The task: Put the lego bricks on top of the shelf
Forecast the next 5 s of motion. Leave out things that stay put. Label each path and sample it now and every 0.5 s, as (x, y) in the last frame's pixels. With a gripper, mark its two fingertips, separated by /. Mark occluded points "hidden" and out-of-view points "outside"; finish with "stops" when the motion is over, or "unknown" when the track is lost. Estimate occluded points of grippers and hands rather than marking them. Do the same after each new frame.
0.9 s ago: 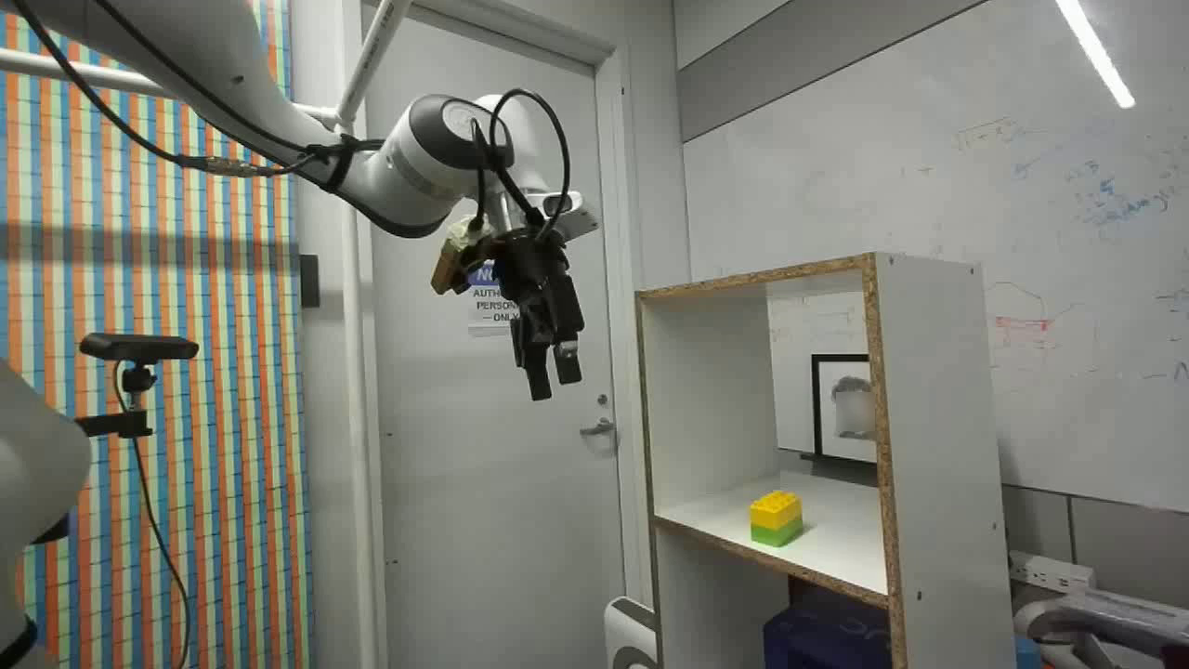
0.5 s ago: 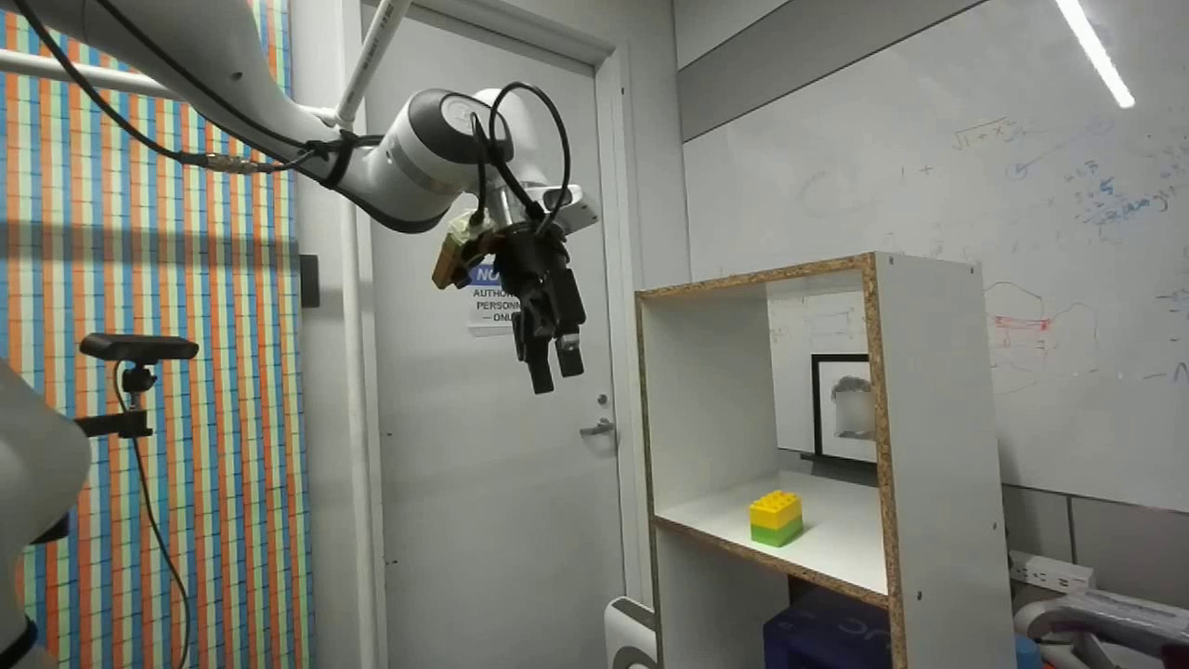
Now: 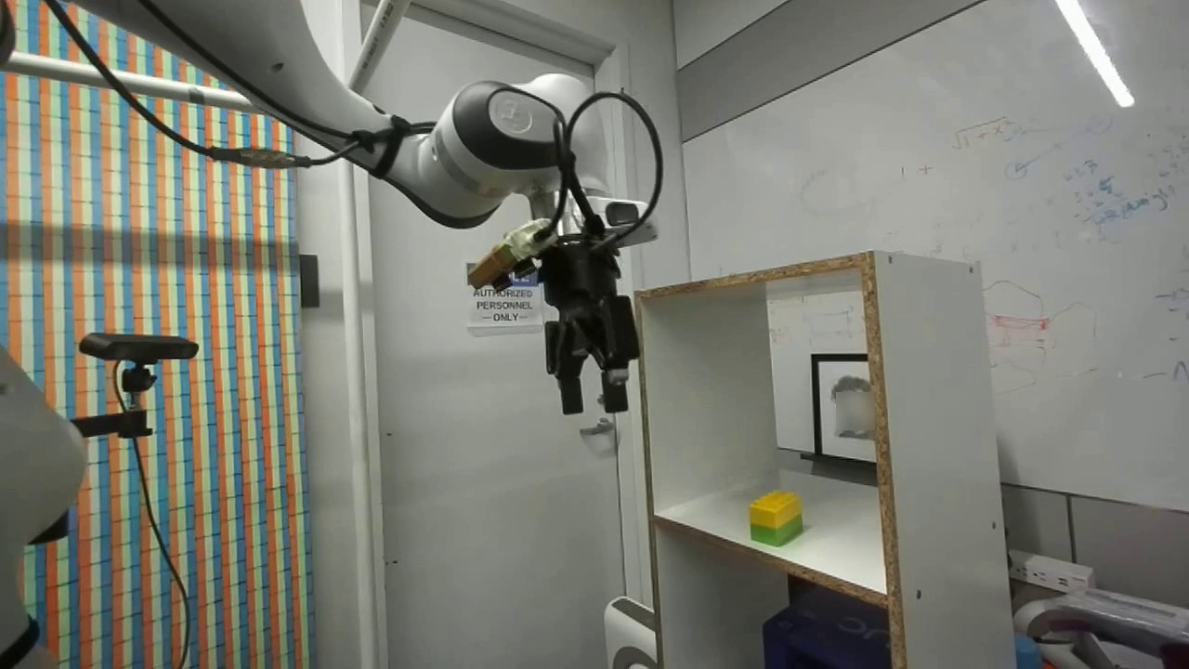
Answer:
yellow and green lego bricks: (775, 518) (775, 518) (775, 518) (775, 518) (778, 518) (791, 515) (754, 499) (685, 418) (668, 322) (699, 235) (739, 252)
gripper: (619, 412)/(577, 415) (722, 499)/(671, 483) (760, 525)/(708, 503) (777, 522)/(722, 502) (786, 536)/(744, 519) (784, 534)/(762, 523) (742, 518)/(722, 507) (663, 445)/(646, 440) (635, 306)/(622, 308) (688, 243)/(677, 245) (742, 263)/(730, 264)

